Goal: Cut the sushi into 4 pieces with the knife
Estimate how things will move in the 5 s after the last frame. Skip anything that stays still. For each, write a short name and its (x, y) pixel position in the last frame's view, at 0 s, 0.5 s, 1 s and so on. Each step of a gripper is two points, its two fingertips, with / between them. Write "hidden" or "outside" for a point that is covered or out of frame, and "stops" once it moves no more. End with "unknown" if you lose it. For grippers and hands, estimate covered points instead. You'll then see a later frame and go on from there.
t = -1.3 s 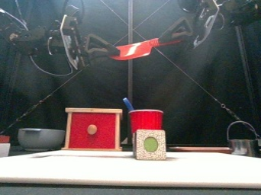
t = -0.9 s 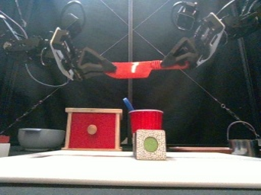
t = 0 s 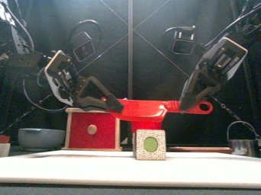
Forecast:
red plastic knife: (155, 110) (156, 120) (157, 135) (157, 121) (157, 107) (158, 111) (159, 125) (160, 135) (160, 135) (159, 108) (162, 114)
left gripper: (123, 109)/(122, 107) (124, 120)/(122, 119) (122, 138)/(121, 136) (123, 122)/(122, 120) (123, 106)/(122, 105) (123, 112)/(121, 110) (121, 126)/(120, 125) (123, 137)/(122, 136) (124, 138)/(123, 137) (123, 111)/(121, 110) (121, 116)/(120, 114)
right gripper: (181, 110)/(182, 112) (183, 121)/(184, 122) (184, 134)/(185, 135) (184, 121)/(185, 122) (185, 108)/(186, 110) (187, 110)/(188, 112) (190, 125)/(191, 127) (189, 136)/(190, 137) (187, 136)/(188, 137) (188, 106)/(189, 109) (196, 114)/(197, 116)

